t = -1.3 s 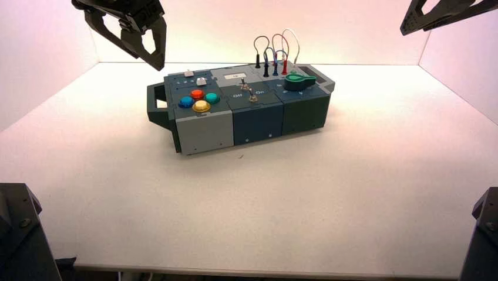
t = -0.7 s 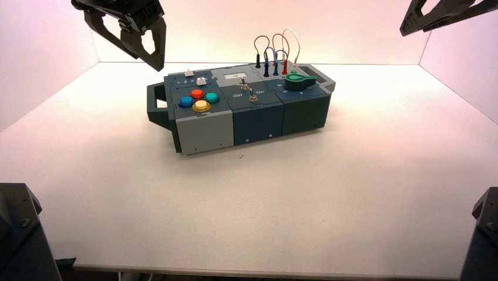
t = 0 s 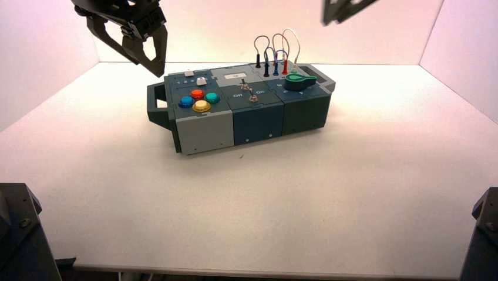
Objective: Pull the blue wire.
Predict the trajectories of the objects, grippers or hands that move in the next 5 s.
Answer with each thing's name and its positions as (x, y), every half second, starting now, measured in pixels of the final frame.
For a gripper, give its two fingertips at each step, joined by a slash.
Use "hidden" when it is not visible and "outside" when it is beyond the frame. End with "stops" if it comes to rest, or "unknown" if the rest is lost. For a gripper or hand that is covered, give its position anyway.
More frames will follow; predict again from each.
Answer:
blue wire: (278, 62) (278, 62) (278, 62) (278, 62) (278, 62) (278, 62) (278, 62) (278, 61) (279, 60) (282, 56) (285, 54)
right gripper: (324, 24)/(327, 25) (293, 49)/(296, 49) (272, 65)/(275, 65) (270, 67)/(273, 67) (274, 67)/(277, 67) (273, 70)/(276, 70) (274, 73)/(278, 73) (274, 71)/(278, 71) (276, 69)/(280, 69) (284, 62)/(287, 62) (296, 58)/(299, 58)

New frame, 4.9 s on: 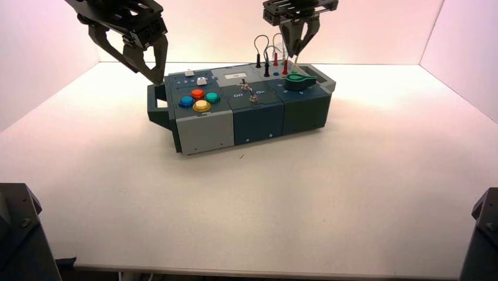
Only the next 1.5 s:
blue wire: (286, 54) (282, 57) (279, 60) (275, 63)
left gripper: (157, 85)/(161, 84) (157, 90)/(161, 88) (157, 94)/(161, 93) (156, 99)/(160, 98)
right gripper: (290, 57)/(293, 57) (320, 61)/(323, 62) (349, 65)/(353, 66) (379, 70)/(383, 71)

